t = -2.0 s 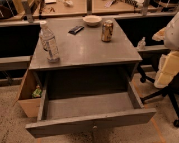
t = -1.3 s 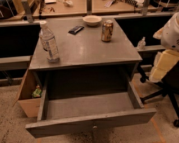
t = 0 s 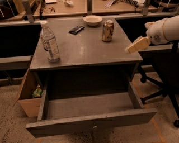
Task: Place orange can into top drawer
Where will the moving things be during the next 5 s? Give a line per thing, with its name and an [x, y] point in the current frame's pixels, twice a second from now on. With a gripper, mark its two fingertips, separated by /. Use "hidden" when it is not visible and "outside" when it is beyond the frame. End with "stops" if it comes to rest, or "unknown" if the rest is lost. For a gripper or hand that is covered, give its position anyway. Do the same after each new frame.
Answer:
orange can: [107, 31] [107, 31] [107, 31] [107, 31] [107, 31] [107, 30] [109, 29] [109, 29] [110, 29] [109, 27] [108, 24]
robot gripper: [126, 51]/[146, 25] [121, 46]/[143, 27] [115, 41]/[140, 28] [111, 40]/[135, 27] [105, 36]/[127, 23] [100, 33]/[117, 22] [101, 28]/[107, 23] [102, 28]/[107, 22] [103, 27]/[108, 22] [102, 24]/[107, 20] [101, 21]/[106, 17]

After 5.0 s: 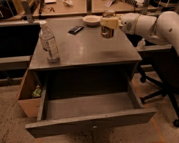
orange can: [108, 24] [104, 32] [90, 57] [88, 59] [81, 69] [74, 80] [69, 88] [69, 93] [69, 98] [69, 99] [67, 98]
robot gripper: [101, 21]/[106, 17] [96, 28]/[101, 25] [82, 54]/[86, 48] [80, 57]/[84, 50] [74, 67]/[78, 60] [67, 79]/[72, 71] [62, 89]/[66, 79] [62, 94]/[66, 84] [62, 99]/[66, 89] [61, 100]/[65, 90] [60, 99]/[63, 89]

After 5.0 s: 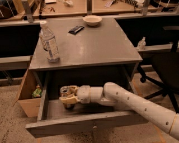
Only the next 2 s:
orange can: [67, 98] [64, 99] [57, 105] [60, 110] [60, 110]
robot gripper: [60, 99]/[63, 89] [61, 104]/[65, 84] [64, 106]/[69, 81] [71, 98]/[74, 82] [81, 84]/[82, 78]

